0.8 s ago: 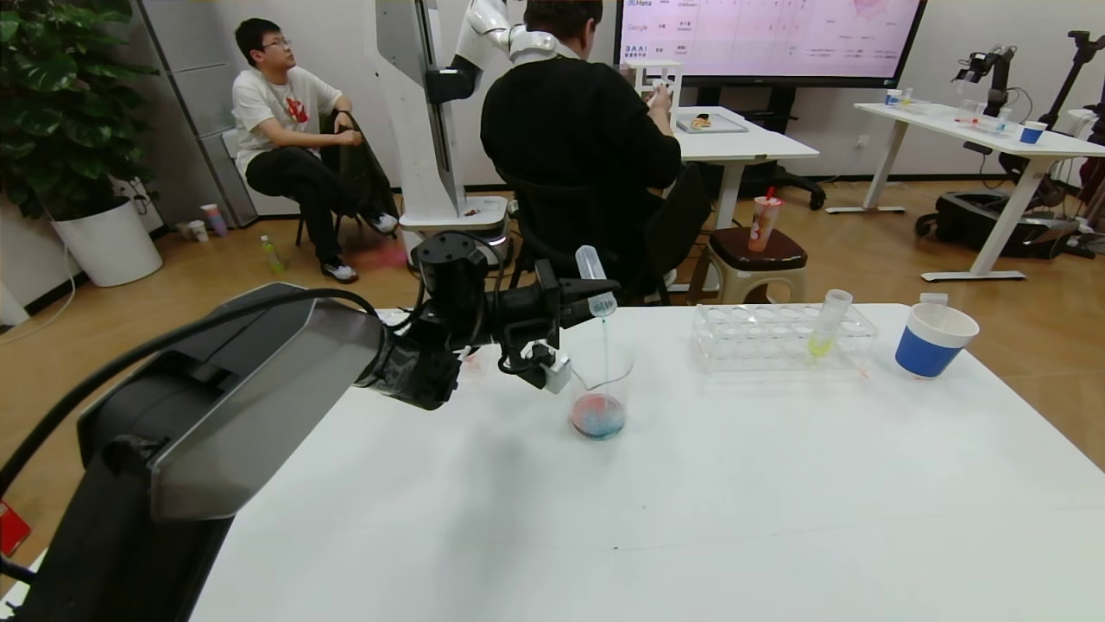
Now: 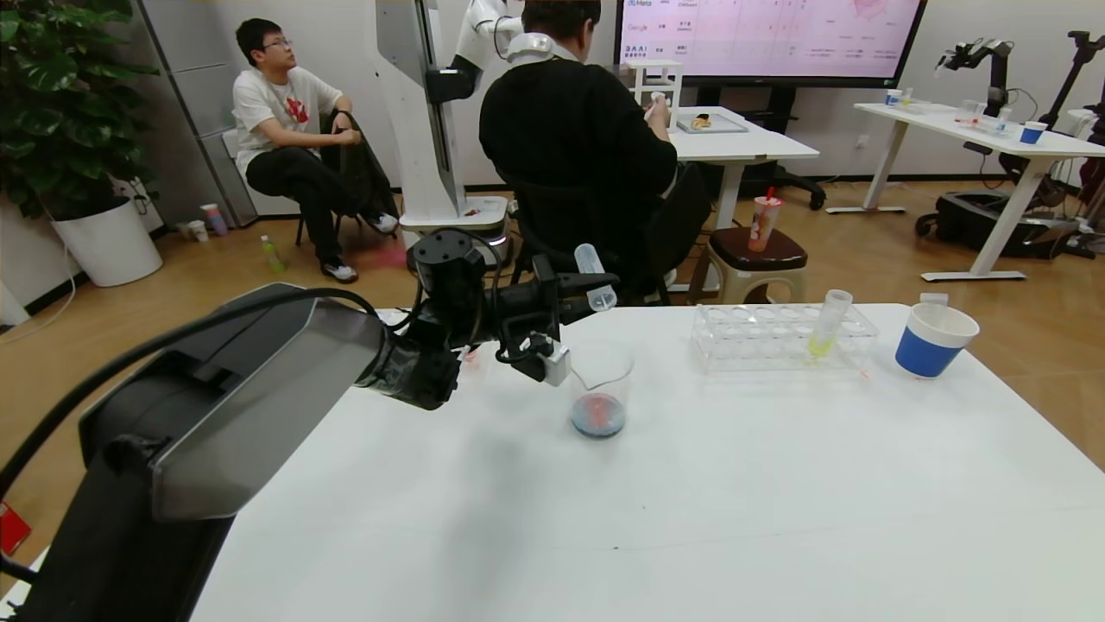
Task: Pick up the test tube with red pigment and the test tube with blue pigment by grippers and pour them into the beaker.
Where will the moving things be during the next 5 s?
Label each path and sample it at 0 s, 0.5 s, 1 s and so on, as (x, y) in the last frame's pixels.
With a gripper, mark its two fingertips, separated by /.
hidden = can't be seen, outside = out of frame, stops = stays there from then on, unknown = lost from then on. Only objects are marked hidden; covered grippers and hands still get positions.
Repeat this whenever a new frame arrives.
clear test tube with blue pigment: (596, 278) (566, 178) hidden hidden hidden (258, 229) (232, 266) (238, 306) hidden (266, 333) hidden
robot's left gripper: (623, 282)/(622, 298) (588, 145)/(600, 165) (527, 157)/(548, 161) (478, 167)/(499, 164) (353, 179)/(375, 175) (226, 203)/(250, 199) (215, 239)/(237, 234) (222, 287)/(243, 281) (227, 309)/(252, 301) (202, 314)/(277, 293) (262, 259)/(337, 248)

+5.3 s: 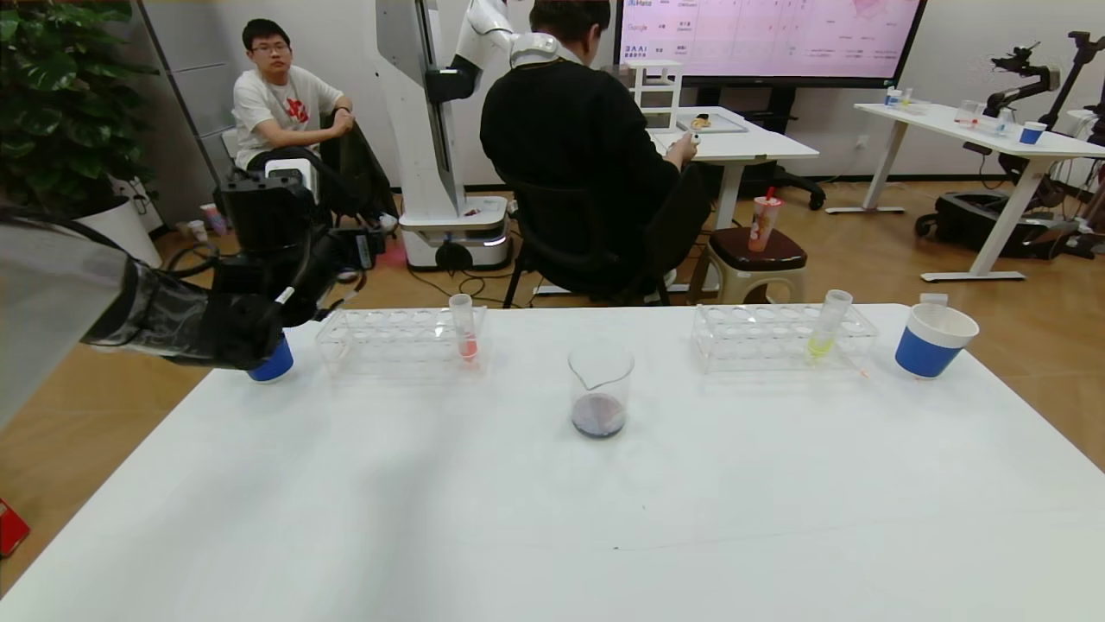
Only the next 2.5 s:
robot's left gripper: (305, 229)/(382, 223) (234, 156)/(342, 165) outside/(101, 264) outside outside outside

